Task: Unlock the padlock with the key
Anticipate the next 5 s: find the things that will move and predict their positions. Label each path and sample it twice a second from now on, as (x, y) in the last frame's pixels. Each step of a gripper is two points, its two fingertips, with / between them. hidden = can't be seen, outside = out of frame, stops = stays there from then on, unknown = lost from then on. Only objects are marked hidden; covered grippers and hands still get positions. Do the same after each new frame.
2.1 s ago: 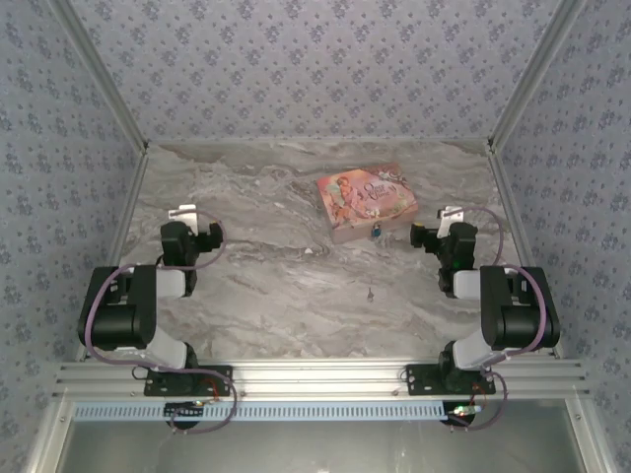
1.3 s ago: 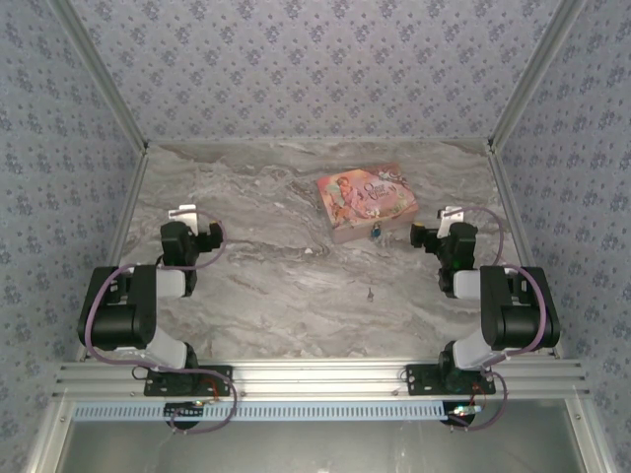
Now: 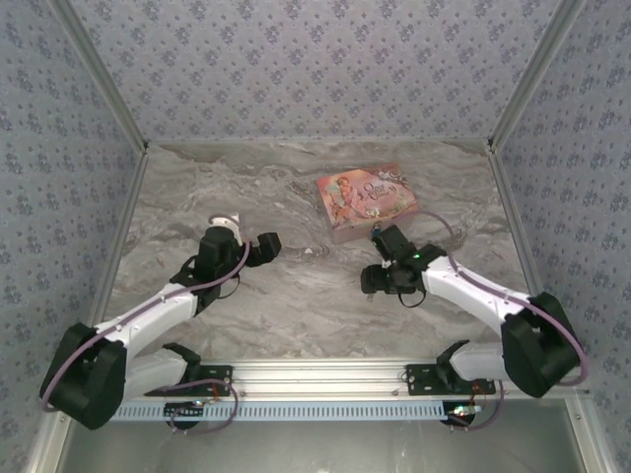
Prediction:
small metal key: (371, 294) hidden hidden hidden hidden hidden hidden (321, 212) (316, 213) stops
robot's left gripper: (248, 243)/(275, 237) (253, 238)/(281, 232) (253, 238)/(280, 232) (252, 238)/(280, 232) (252, 239)/(280, 233) (251, 229)/(277, 219) (269, 210)/(280, 188) (302, 217)/(309, 199) (309, 214)/(313, 205) stops
robot's right gripper: (369, 284)/(393, 284) (363, 295)/(379, 294) (363, 296)/(376, 295) (369, 296)/(376, 295) (371, 295)/(372, 295) (368, 274)/(369, 274) (356, 223)/(357, 223) (329, 216)/(329, 216) (320, 216)/(321, 216) stops

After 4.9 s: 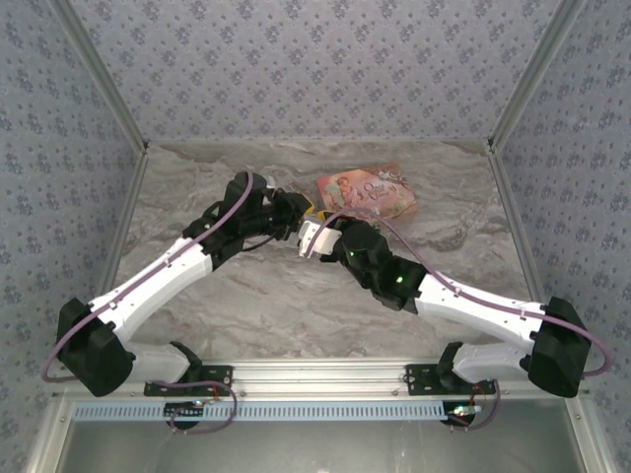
small metal key: (314, 213) hidden hidden hidden (322, 190) (326, 199) (328, 207) hidden hidden hidden (363, 208)
robot's left gripper: (311, 211)/(312, 207) (312, 212)/(313, 209) (312, 210)/(312, 210) (305, 196)/(305, 196) (319, 191)/(319, 192) (326, 205)/(326, 205) (327, 208)/(327, 208) (327, 210)/(327, 210) (326, 209)/(326, 210) (299, 168)/(322, 194) (277, 188)/(305, 184)
robot's right gripper: (320, 216)/(320, 215) (317, 215)/(317, 215) (317, 227)/(324, 214) (333, 220)/(352, 199) (351, 201)/(361, 187) (332, 233)/(334, 212) (326, 231)/(327, 218) (320, 226)/(320, 220) (320, 221)/(320, 221) (336, 213)/(336, 213) (362, 213)/(362, 213)

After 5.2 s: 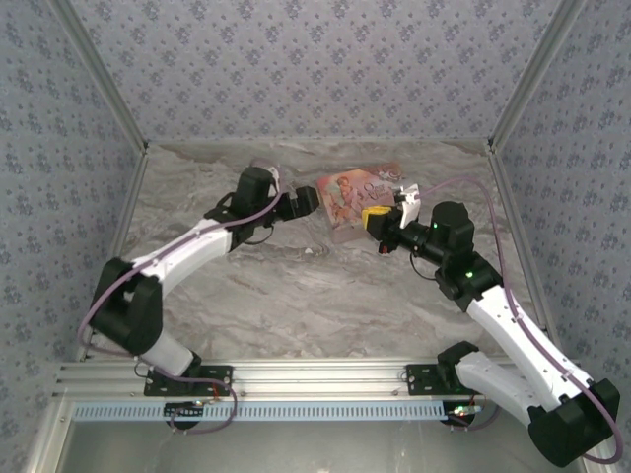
small blue padlock: hidden hidden hidden (362, 236) (319, 240) (309, 242) (309, 242) (309, 241) (307, 240) stops
pink fairy-tale box: (367, 202) (364, 203) (362, 204) (355, 206) (324, 209) (316, 210) stops
robot's left gripper: (288, 206)/(315, 198) (318, 225)/(343, 213) (320, 230)/(344, 217) (304, 235)/(328, 221) (264, 232)/(288, 216) (248, 222)/(274, 213) (279, 242)/(301, 244) (288, 246)/(308, 249) (291, 250)/(309, 252) (296, 241)/(312, 245) (300, 240)/(313, 244)
robot's right gripper: (364, 213)/(364, 213) (366, 215)/(367, 215) (367, 216)/(368, 215) (369, 218)/(369, 218) (367, 221)/(367, 220) (356, 223)/(356, 223) (347, 215)/(347, 215) (339, 220)/(339, 220) stops

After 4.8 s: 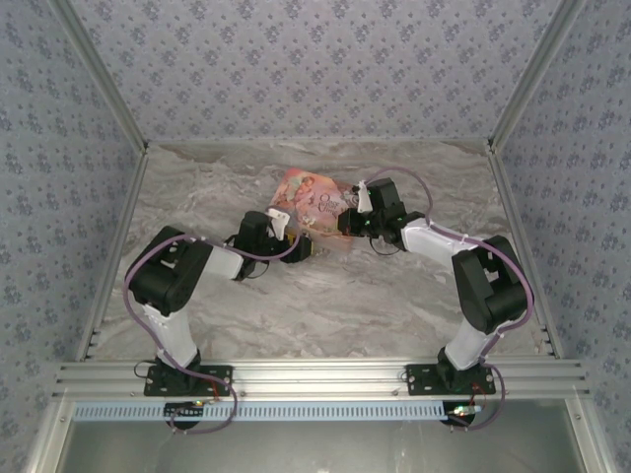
small metal key: hidden hidden hidden hidden hidden hidden (342, 266) (341, 260) (342, 257) (339, 253) (338, 252)
small blue padlock: (305, 237) (305, 236) (305, 236) hidden hidden hidden hidden hidden (330, 244) stops
pink fairy-tale box: (314, 208) (314, 208) (314, 208) (314, 208) (317, 209) (322, 210) (326, 212) stops
robot's left gripper: (298, 240)/(313, 244) (302, 239)/(314, 242) (308, 240)/(316, 242) (308, 239)/(313, 240) (311, 244)/(315, 244) (320, 250)/(324, 249) (323, 248)/(326, 245) (327, 248)/(330, 245) stops
robot's right gripper: (338, 224)/(338, 224) (337, 224)/(338, 224) (337, 224)/(338, 224) (337, 225)/(337, 225) (350, 232)/(351, 232) (348, 272)/(348, 271) (346, 274)/(346, 274) (343, 267)/(344, 267) (344, 264)/(344, 264) (341, 259)/(342, 258) (340, 258)/(340, 258)

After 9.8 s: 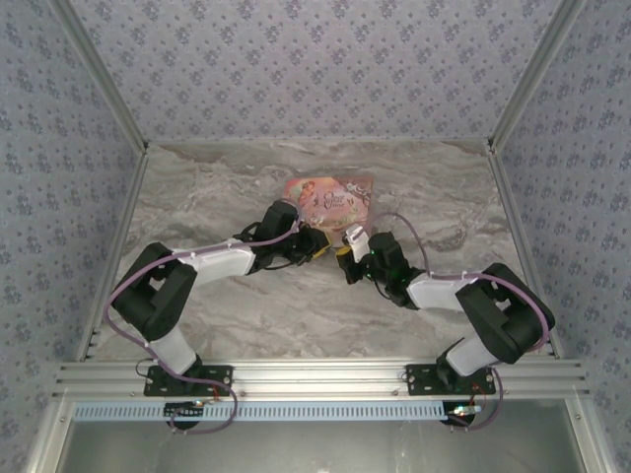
robot's left gripper: (326, 248)/(329, 245) (326, 247)/(330, 244) (326, 245)/(329, 242) (326, 243)/(329, 240) (327, 243)/(331, 239) (331, 246)/(335, 243) (327, 259)/(340, 247) (317, 264)/(327, 253) (321, 257)/(328, 248) (322, 252)/(328, 244) (321, 251)/(328, 241)

